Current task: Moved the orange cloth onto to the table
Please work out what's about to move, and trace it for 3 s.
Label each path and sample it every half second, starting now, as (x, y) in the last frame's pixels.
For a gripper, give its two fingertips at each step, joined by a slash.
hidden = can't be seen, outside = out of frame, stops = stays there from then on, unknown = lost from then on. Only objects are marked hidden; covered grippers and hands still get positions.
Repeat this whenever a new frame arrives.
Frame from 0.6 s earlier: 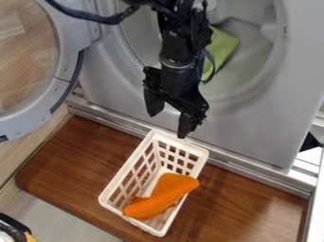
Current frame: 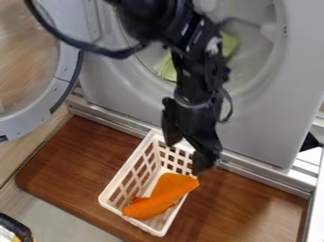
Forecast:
orange cloth: (161, 196) (161, 196) (160, 196) (152, 174) (144, 152) (113, 129) (84, 114)
black robot gripper: (170, 145)/(197, 173) (181, 160)/(197, 179) (192, 176)/(198, 185) (177, 146)/(182, 153) (162, 116)/(166, 121) (123, 87)/(127, 91) (85, 70)/(90, 74)

